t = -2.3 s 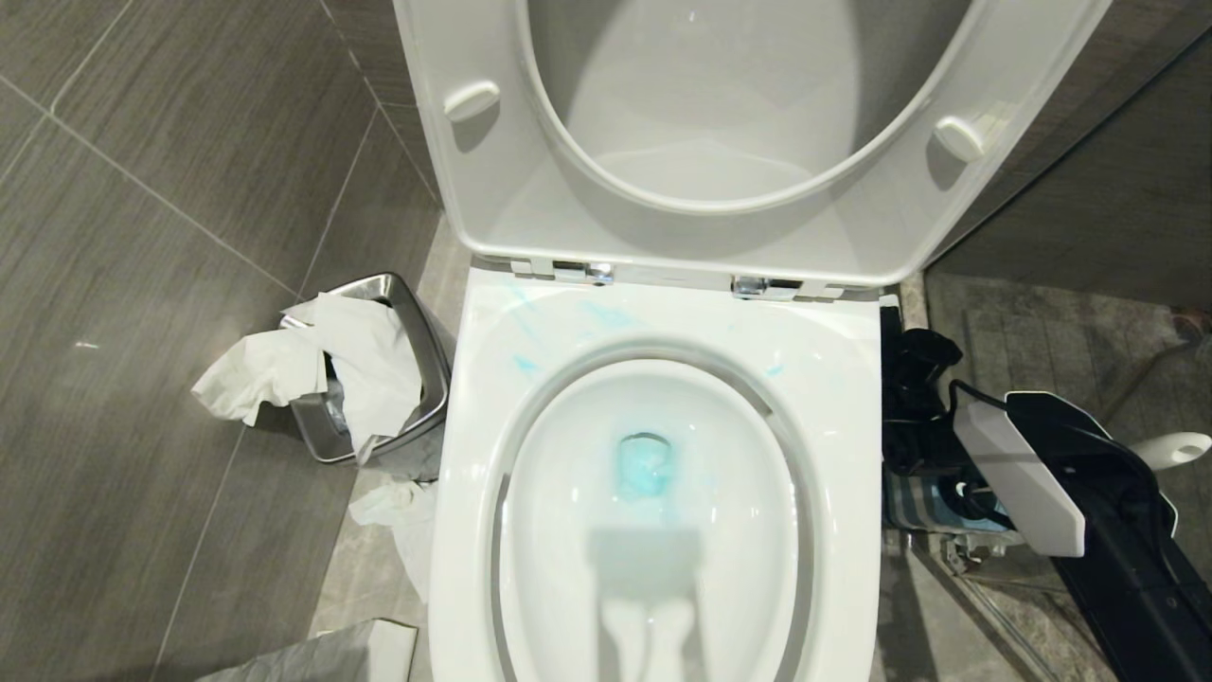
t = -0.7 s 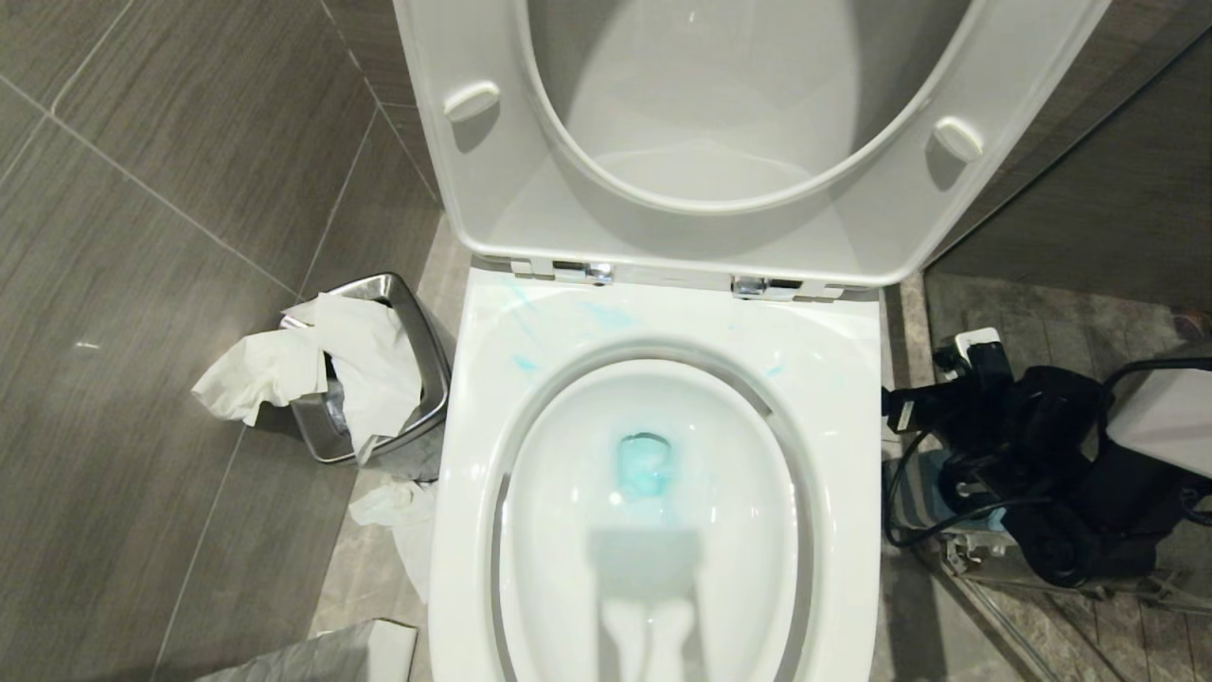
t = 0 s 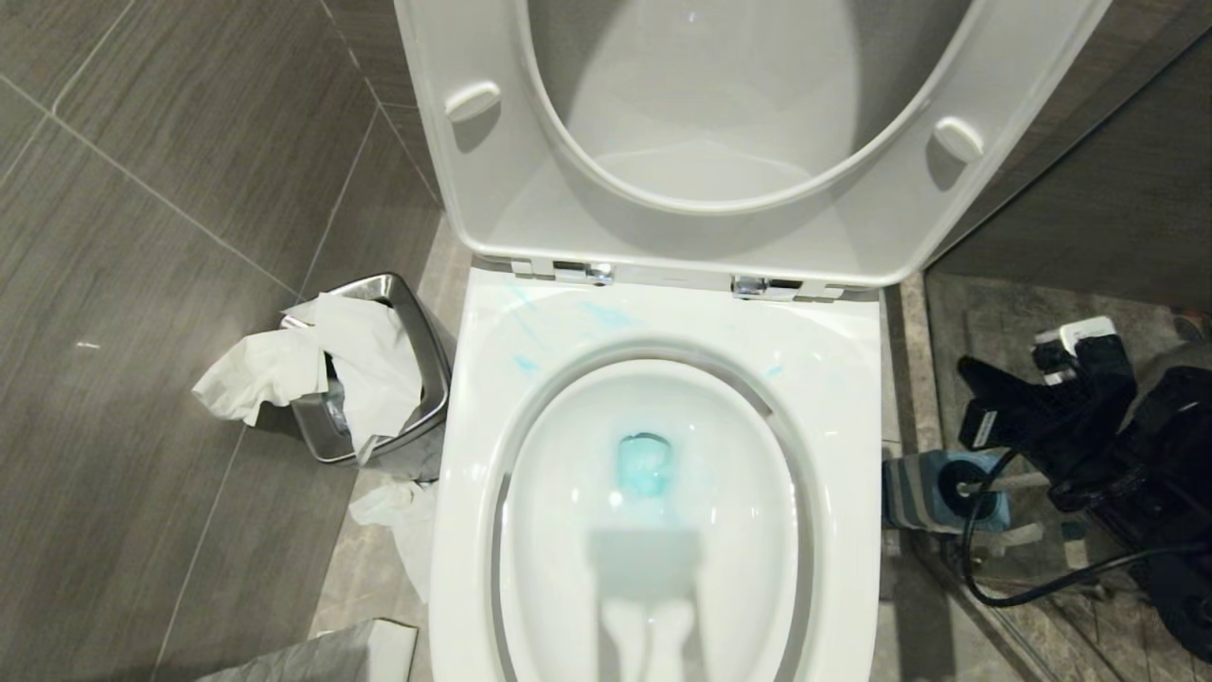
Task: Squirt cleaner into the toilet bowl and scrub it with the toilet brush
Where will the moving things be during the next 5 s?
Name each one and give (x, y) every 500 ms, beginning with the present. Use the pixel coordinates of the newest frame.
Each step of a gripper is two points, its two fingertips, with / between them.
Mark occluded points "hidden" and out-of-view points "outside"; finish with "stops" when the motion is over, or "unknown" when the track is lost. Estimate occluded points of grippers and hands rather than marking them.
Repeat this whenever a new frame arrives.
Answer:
robot's right gripper: (961, 364)/(963, 364) (1064, 253)/(1066, 253) (1126, 197)/(1128, 196) (1206, 268)/(1208, 268) outside outside outside (1175, 640)/(1177, 640) (1137, 644)/(1183, 640) (1097, 630)/(1187, 625) (1071, 585)/(1173, 582)

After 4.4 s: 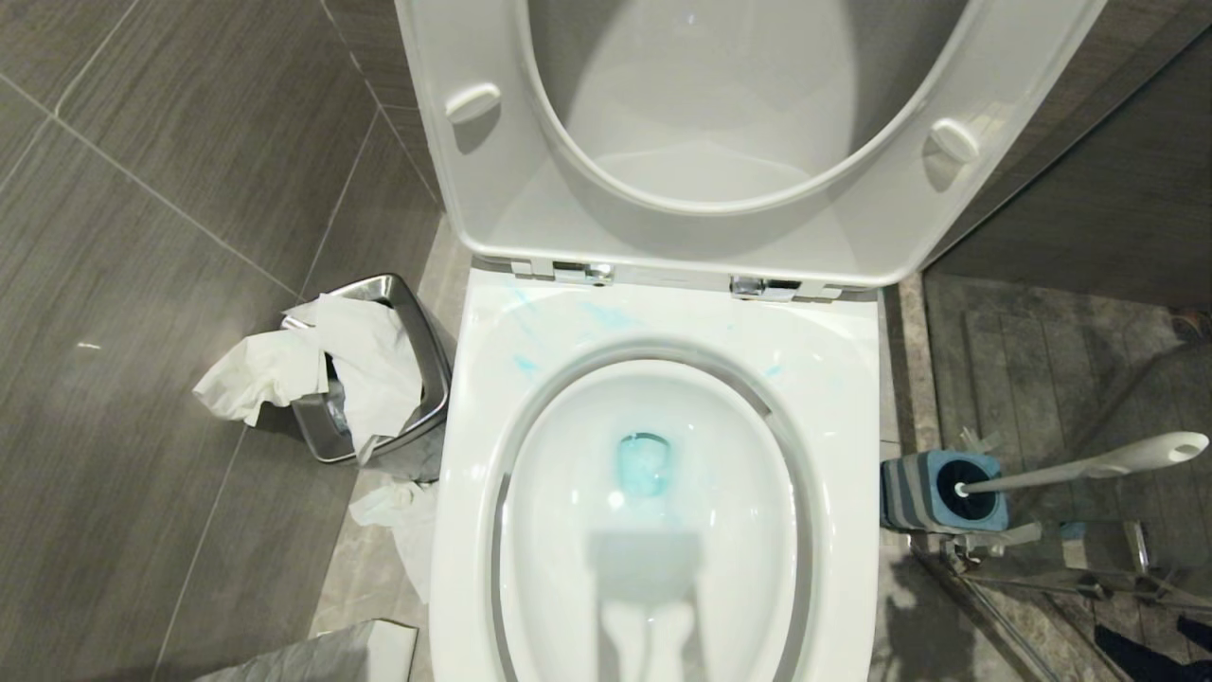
robot's right gripper: (1102, 639)/(1188, 634) (1077, 595)/(1178, 591) (1058, 551)/(1163, 550) (1040, 515)/(1141, 514) (1027, 493)/(1127, 490) (1018, 474)/(1115, 468) (1011, 470)/(1105, 460) (1018, 478)/(1114, 470) (1029, 466)/(1125, 464) (1027, 449)/(1122, 447) (1041, 437)/(1100, 434)

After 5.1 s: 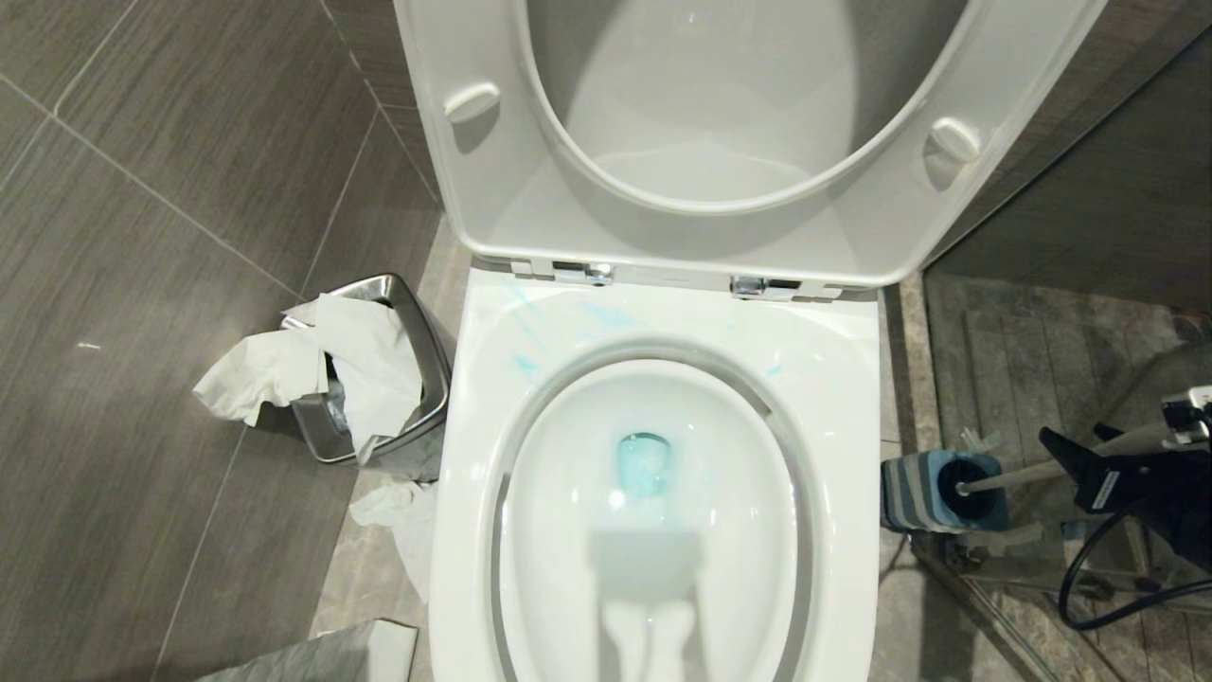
toilet brush with white handle: (1062, 468) (1048, 456) (1061, 456) (1077, 455) (1096, 440) (1109, 355) (1144, 312) (1185, 302) (1201, 294) (1200, 296) (1159, 311)
robot's right gripper: (1044, 436)/(1097, 434) (1066, 447)/(1077, 446) (1084, 459)/(1096, 459) (1115, 443)/(1128, 443) (1160, 432)/(1174, 431) outside outside outside outside stops

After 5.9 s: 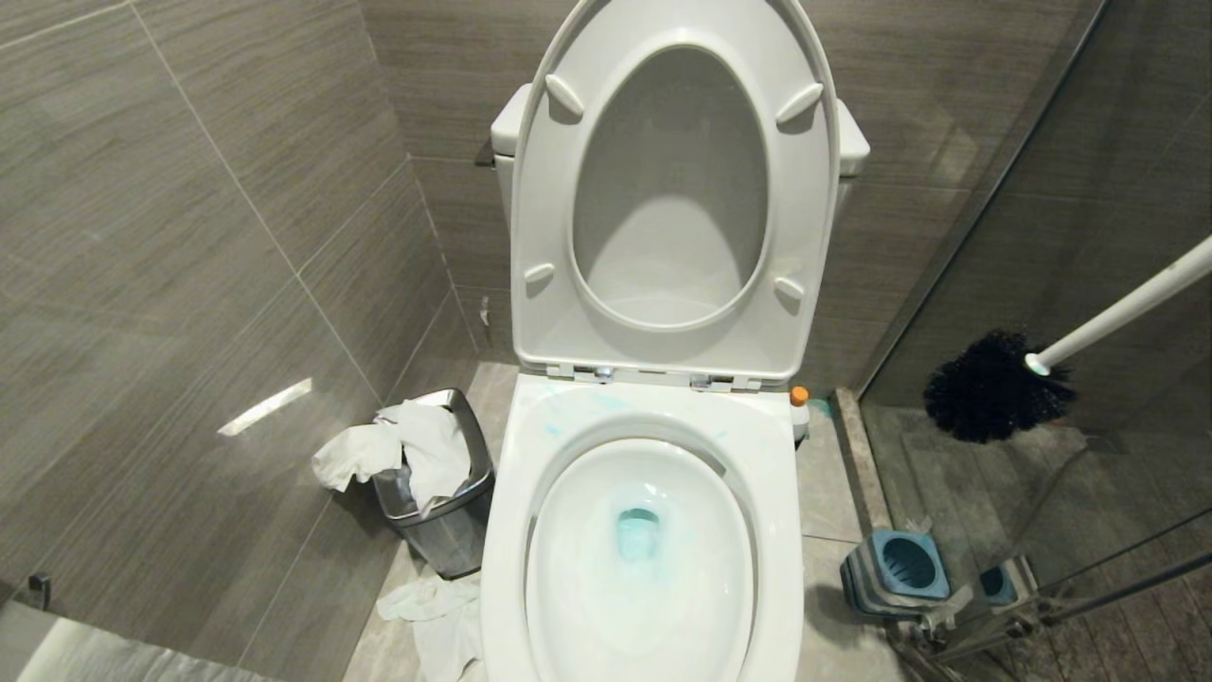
toilet brush with white handle: (1083, 337) (943, 339) (802, 340) (726, 367) (693, 410) (661, 453) (657, 466) (667, 465) (643, 481) (635, 480) (645, 440)
robot's right gripper: outside (1025, 168)/(1039, 170) (809, 242)/(822, 244) (741, 318)/(753, 319) (690, 371)/(700, 372) (666, 415)/(675, 414) (670, 413)/(679, 413) (676, 421)/(686, 420) (645, 431)/(654, 429) (635, 431)/(644, 430) (648, 404)/(661, 402)

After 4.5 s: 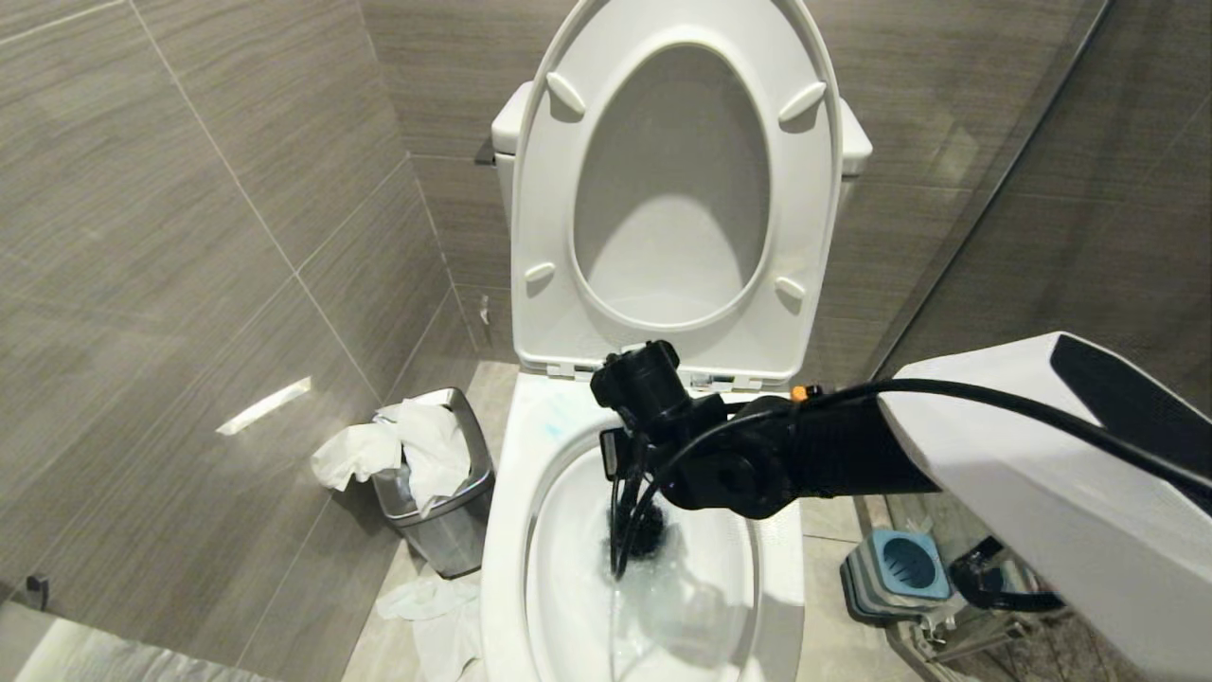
toilet brush with white handle: (636, 483) (641, 441) (690, 400) (705, 348) (704, 344) (719, 354) (784, 319) (854, 334) (924, 357) (993, 379) (983, 381)
robot's right gripper: (636, 433)/(645, 431) (643, 406)/(655, 404) (698, 356)/(712, 353) (707, 308)/(723, 305) (703, 306)/(719, 303) (723, 323)/(739, 319) (791, 288)/(807, 284) (915, 219)/(932, 218) (1022, 259)/(1039, 258) (1025, 335)/(1039, 335) (1021, 378)/(1033, 379)

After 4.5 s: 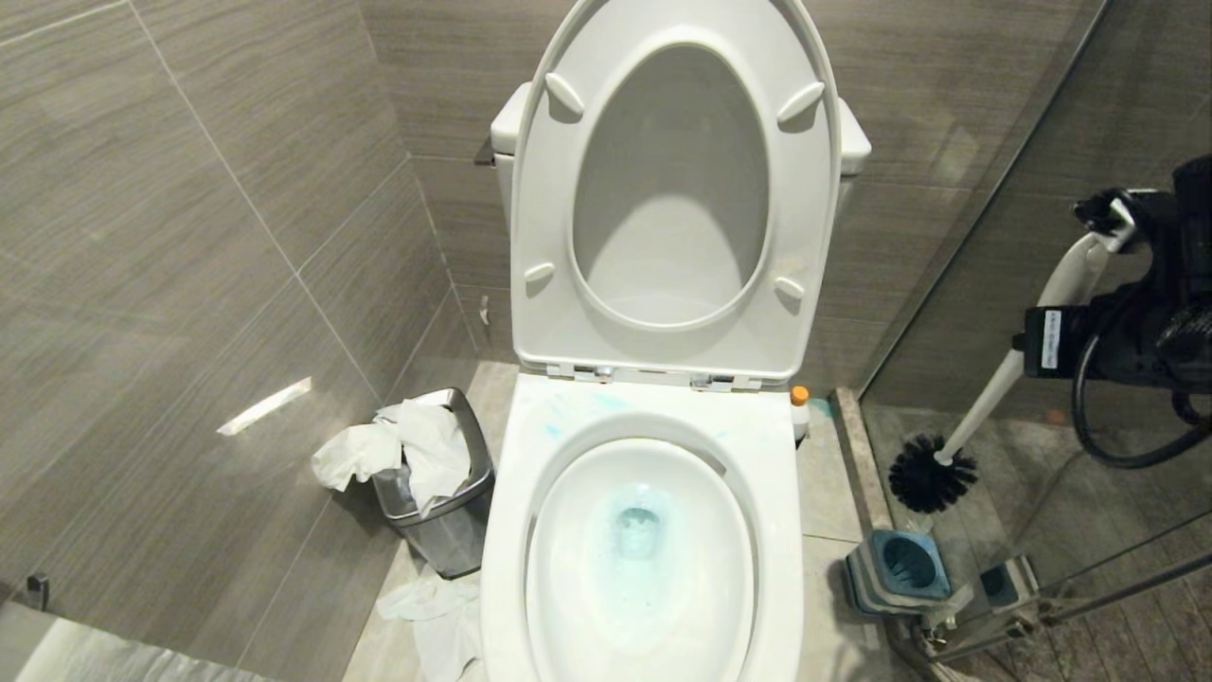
toilet brush with white handle: (998, 381) (982, 381) (967, 382) (946, 379) (843, 320) (741, 360) (685, 425) (657, 450) (625, 476) (646, 488) (680, 491)
robot's right gripper: (1024, 340)/(1038, 340) (1021, 381)/(1033, 383) (1027, 402)/(1039, 404) (979, 340)/(991, 341) (879, 268)/(891, 268) (759, 312)/(771, 311) (695, 379)/(704, 377) (667, 399)/(675, 397) (619, 410)/(628, 408) (622, 470)/(632, 466) (683, 457)/(693, 454)

